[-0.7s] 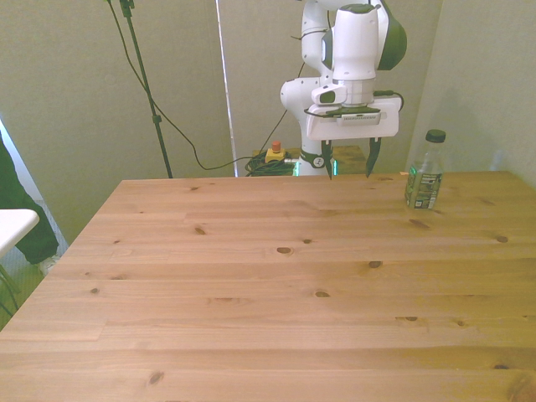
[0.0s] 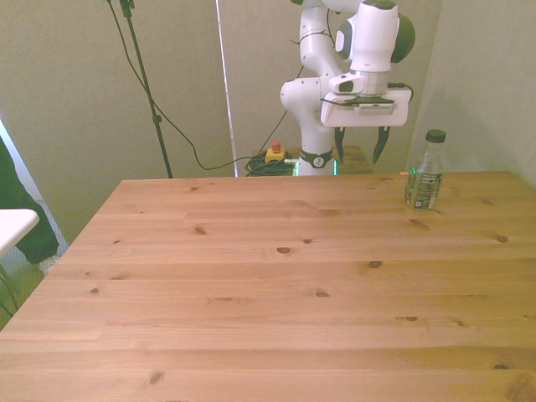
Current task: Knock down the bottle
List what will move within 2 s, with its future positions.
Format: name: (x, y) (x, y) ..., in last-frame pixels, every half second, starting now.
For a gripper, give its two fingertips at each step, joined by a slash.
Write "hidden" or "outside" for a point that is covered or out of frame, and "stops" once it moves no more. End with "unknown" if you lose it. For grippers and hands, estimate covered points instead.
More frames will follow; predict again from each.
clear plastic bottle with dark cap: (425, 172) (425, 172) (425, 172) (427, 174) (423, 212)
robot gripper: (342, 164)/(374, 163) (390, 148)/(410, 147) (419, 144)/(426, 143) (433, 145)/(437, 144) (427, 169)/(430, 169)

